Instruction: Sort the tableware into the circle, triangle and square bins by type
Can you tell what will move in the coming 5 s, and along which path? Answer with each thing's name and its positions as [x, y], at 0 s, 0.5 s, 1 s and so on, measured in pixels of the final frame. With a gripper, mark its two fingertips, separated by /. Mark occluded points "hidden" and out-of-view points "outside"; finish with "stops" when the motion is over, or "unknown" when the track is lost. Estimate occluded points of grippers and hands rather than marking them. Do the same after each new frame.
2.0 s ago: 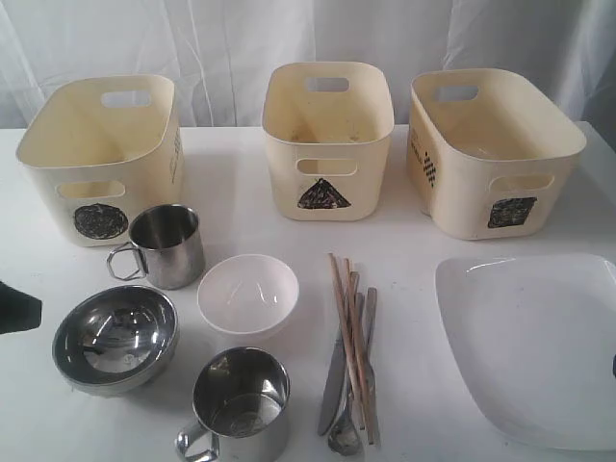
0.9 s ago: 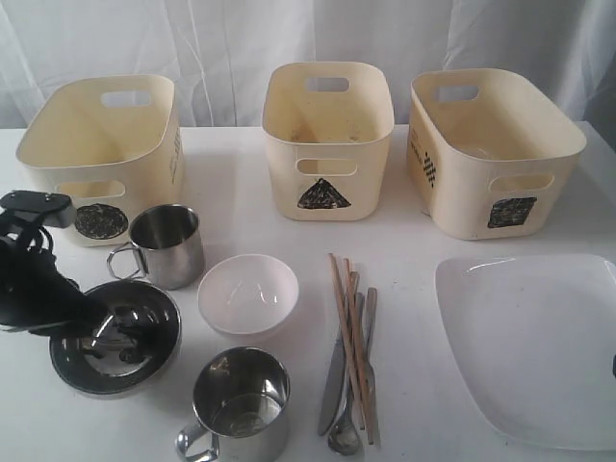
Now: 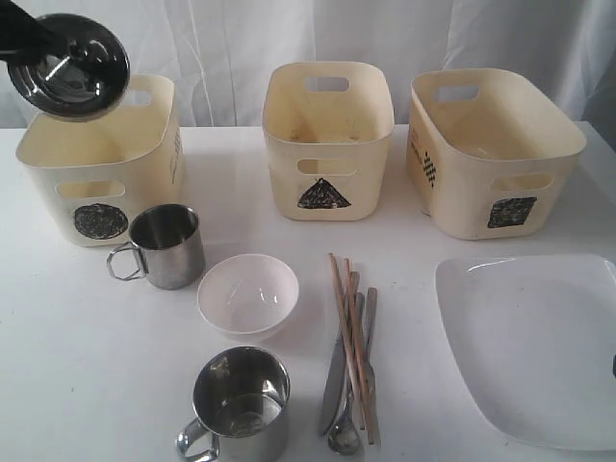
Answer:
steel bowl: [68, 67] [106, 145] [106, 154] [107, 163] [107, 168] stops
steel mug with wire handle: [164, 247] [164, 247] [164, 247] [164, 247] [164, 247] [164, 247] [164, 247] [161, 244] [107, 143] [65, 77] [100, 138]
robot's left gripper: outside [90, 71]/[102, 73] [62, 28]/[99, 33] [30, 30]/[68, 31] [78, 126]/[127, 128] [100, 157]/[153, 156] [123, 164]/[174, 163] [161, 174]/[170, 174] outside [58, 8]/[69, 10] [83, 57]/[116, 61]

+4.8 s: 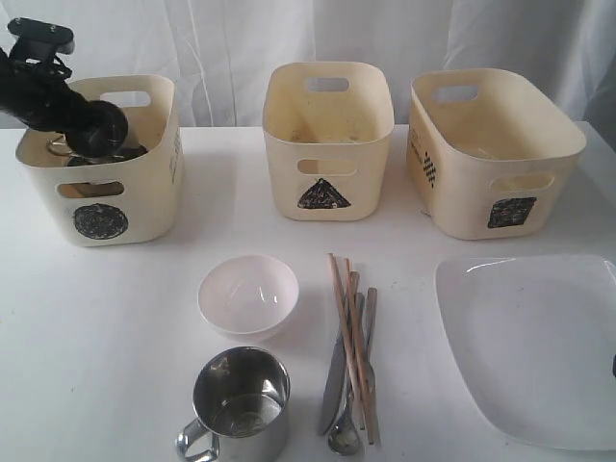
steel mug with wire handle: [95, 134] [107, 144] [113, 150] hidden [113, 150] hidden [113, 150] [111, 150] stops
white bowl: [248, 297] [248, 297] [248, 297] [248, 297] [248, 297] [224, 231] [129, 98] [100, 73] [117, 109] [133, 110] [133, 110]
robot's left gripper: [87, 53]/[106, 56] [75, 28]/[109, 30] [155, 88]/[184, 96] [219, 158]/[258, 181] [228, 210]/[264, 231] [224, 140]/[230, 144] outside [59, 0]/[67, 3] [60, 11]/[98, 28] [102, 112]/[131, 118] [213, 228]/[240, 247]

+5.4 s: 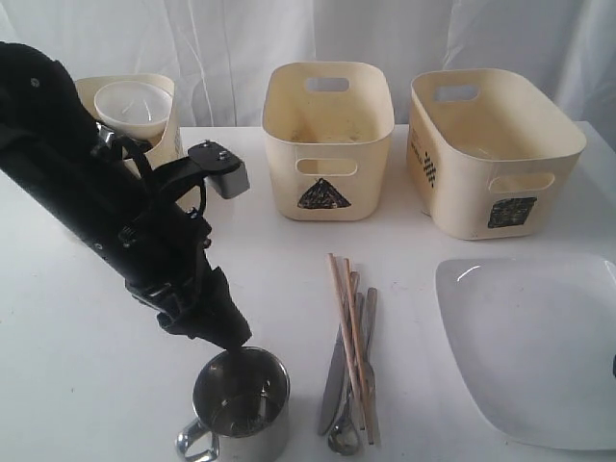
steel mug with thick handle: [239, 408] [239, 408] [236, 407] [189, 310] [114, 152] [85, 113] [89, 135] [94, 158] [96, 167] stops
robot's left gripper: [247, 246]/[280, 281] [235, 270]/[268, 307] [242, 292]/[276, 325] [230, 269]/[235, 274] outside [67, 9]/[77, 12] [53, 34]/[89, 38] outside stops

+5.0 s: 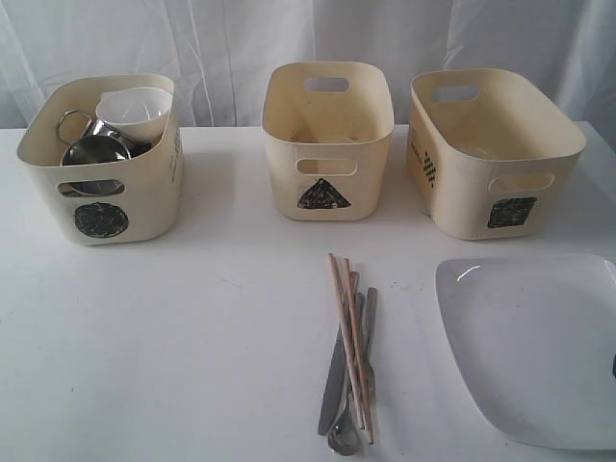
wooden chopstick: [346, 341] [346, 341] [346, 341] [346, 341] [346, 341] [346, 341] [346, 341] [346, 341] [346, 341] [366, 341] [337, 305]
wooden chopstick: [359, 350] [359, 350] [359, 350] [359, 350] [359, 350] [359, 350] [359, 350] [360, 350] [361, 350] [378, 345] [385, 341]
steel fork: [369, 348] [369, 348] [369, 348] [369, 348] [369, 348] [369, 348] [369, 348] [369, 348] [369, 348] [384, 346] [409, 336]
robot's right gripper: outside outside outside outside [596, 236]/outside [337, 238]/[378, 224] [313, 278]/[348, 262] [310, 285]/[344, 270] [309, 295]/[342, 280] [322, 296]/[330, 292] [289, 261]/[296, 259]

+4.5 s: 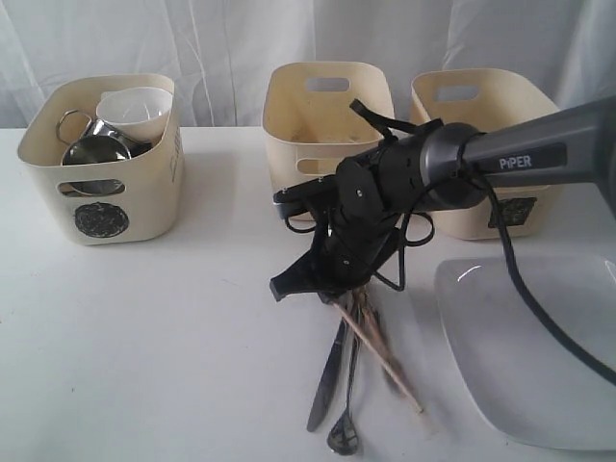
wooden chopstick: [366, 341] [337, 305] [345, 194] [363, 65] [344, 80] [336, 128] [329, 167] stops
wooden chopstick: [378, 345] [385, 341] [386, 340] [386, 340] [386, 340] [386, 340] [386, 340] [386, 340] [386, 340] [387, 342] [361, 227]
steel fork: [384, 346] [409, 336] [414, 334] stops
steel table knife: [335, 355] [335, 355] [335, 355] [335, 355] [335, 355] [335, 355] [335, 355] [335, 355] [336, 355] [319, 353] [314, 352]
long steel spoon: [351, 380] [351, 380] [351, 380] [351, 380] [351, 380] [351, 380] [351, 380] [351, 380] [350, 380] [364, 379] [368, 379]
robot's right gripper: [322, 296]/[330, 292] [289, 261]/[296, 259] [344, 68]/[351, 69] outside [360, 16]/[366, 20] [334, 36]/[350, 39] [387, 236]/[404, 227] [382, 332]/[399, 322] [365, 336]/[390, 325] [372, 329]/[376, 327] [361, 253]/[366, 251]

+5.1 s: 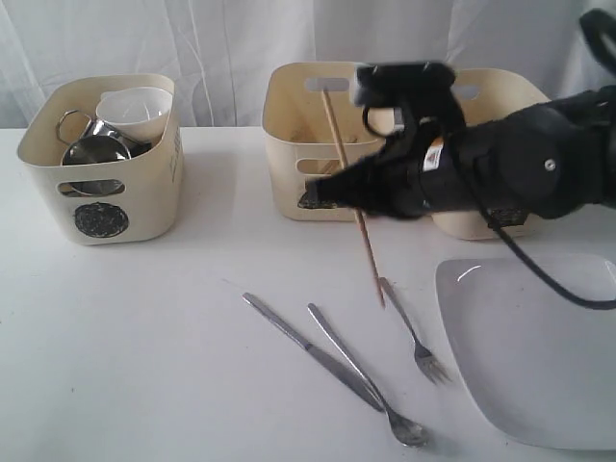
wooden chopstick: [354, 198] [345, 183] [336, 169] stops
steel fork: [414, 334] [414, 334] [414, 334] [414, 334] [414, 334] [414, 334] [399, 308] [377, 222] [355, 120] [334, 175] [334, 175]
robot's right gripper: [348, 189]/[353, 189] [380, 29]/[384, 31] [324, 64]/[350, 67] [394, 190]/[423, 177] [398, 311]/[429, 293] [390, 333]/[422, 313] [397, 339]/[407, 333] [369, 223]/[372, 222] [357, 60]/[360, 61] [335, 107]/[361, 104] [339, 311]/[360, 291]

